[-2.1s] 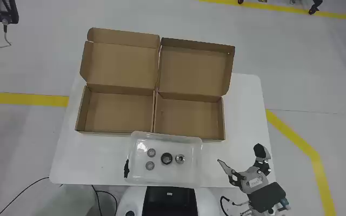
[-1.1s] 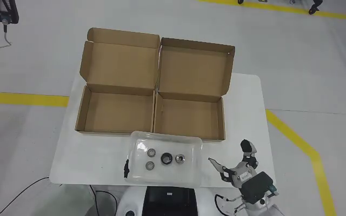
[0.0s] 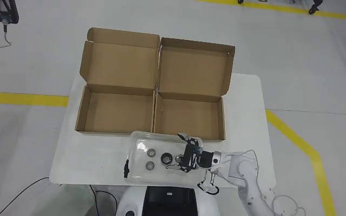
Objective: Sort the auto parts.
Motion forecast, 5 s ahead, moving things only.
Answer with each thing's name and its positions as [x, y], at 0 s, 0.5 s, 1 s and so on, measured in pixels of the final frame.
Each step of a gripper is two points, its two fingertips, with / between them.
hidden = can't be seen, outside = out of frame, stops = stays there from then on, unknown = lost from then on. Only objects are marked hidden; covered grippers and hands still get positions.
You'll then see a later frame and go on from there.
large dark ribbed metal sleeve: [167, 159] [167, 159] [167, 159] [167, 159] [165, 159] [162, 158] [160, 158] [154, 147] [148, 133] [153, 113] [165, 101]
robot's right gripper: [167, 171]/[178, 134] [165, 175]/[173, 137] [164, 177]/[171, 139] [162, 171]/[165, 146] [165, 172]/[170, 146] [162, 174]/[166, 148] [158, 167]/[159, 156] [152, 156]/[154, 143] [143, 144]/[147, 129] [147, 123]/[152, 106] [162, 114]/[170, 93]

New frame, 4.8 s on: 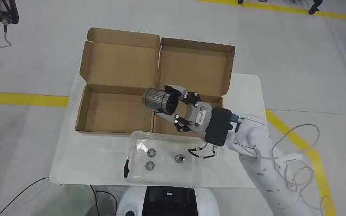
large dark ribbed metal sleeve: [160, 101] [171, 101] [171, 107] [170, 113] [170, 116] [171, 117] [171, 117] hidden [172, 117] stops
robot's right gripper: [156, 113]/[163, 94] [167, 115]/[176, 94] [162, 118]/[168, 101] [163, 125]/[168, 112] [166, 118]/[172, 109] [167, 117]/[174, 109] [166, 119]/[172, 111] [163, 121]/[175, 107] [158, 128]/[174, 105] [156, 146]/[166, 116] [163, 162]/[170, 135]

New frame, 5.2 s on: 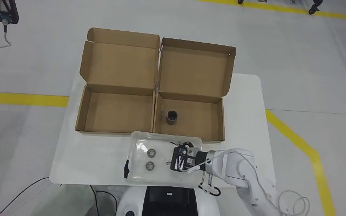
small silver metal bushing: hidden hidden hidden hidden [164, 150] [153, 143] [146, 132] [142, 113] [138, 102] [141, 96] [147, 106]
robot's right gripper: [167, 167]/[172, 142] [174, 170]/[180, 148] [174, 172]/[181, 150] [175, 166]/[177, 159] [164, 157]/[166, 150] [150, 149]/[152, 141] [143, 141]/[145, 132] [139, 122]/[141, 111] [135, 112]/[137, 100] [138, 105]/[141, 93] [143, 115]/[146, 105]

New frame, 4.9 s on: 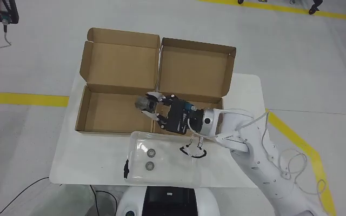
small silver metal bushing: [145, 104] [155, 114] hidden hidden [185, 118] hidden hidden [185, 118] stops
robot's right gripper: [142, 112]/[145, 102] [150, 120]/[153, 112] [177, 114]/[181, 108] [185, 116]/[190, 112] [181, 120]/[185, 115] [177, 122]/[185, 112] [168, 124]/[176, 112] [145, 148]/[149, 132] [142, 156]/[146, 137] [143, 159]/[147, 138] [146, 165]/[150, 147]

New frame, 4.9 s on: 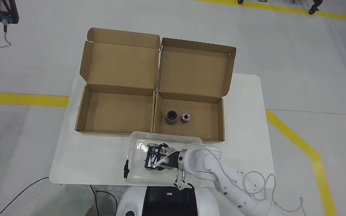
small roller bearing: hidden hidden hidden hidden [143, 148] [131, 136] [120, 118] [130, 107] [144, 109] hidden hidden
robot's right gripper: [145, 165]/[149, 147] [146, 165]/[150, 149] [147, 162]/[151, 147] [148, 155]/[149, 152] [142, 154]/[142, 152] [131, 146]/[131, 142] [117, 118]/[117, 114] [131, 112]/[132, 108] [140, 113]/[142, 109] [127, 102]/[128, 99] [132, 103]/[133, 100]

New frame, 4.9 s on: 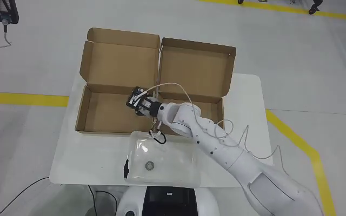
robot's right gripper: [129, 102]/[131, 99] [136, 106]/[138, 104] [134, 110]/[139, 103] [120, 113]/[126, 99] [112, 123]/[118, 106] [128, 144]/[133, 123] [140, 167]/[143, 146] [146, 175]/[147, 156] [145, 173]/[147, 153] [149, 165]/[149, 145] [149, 171]/[148, 152]

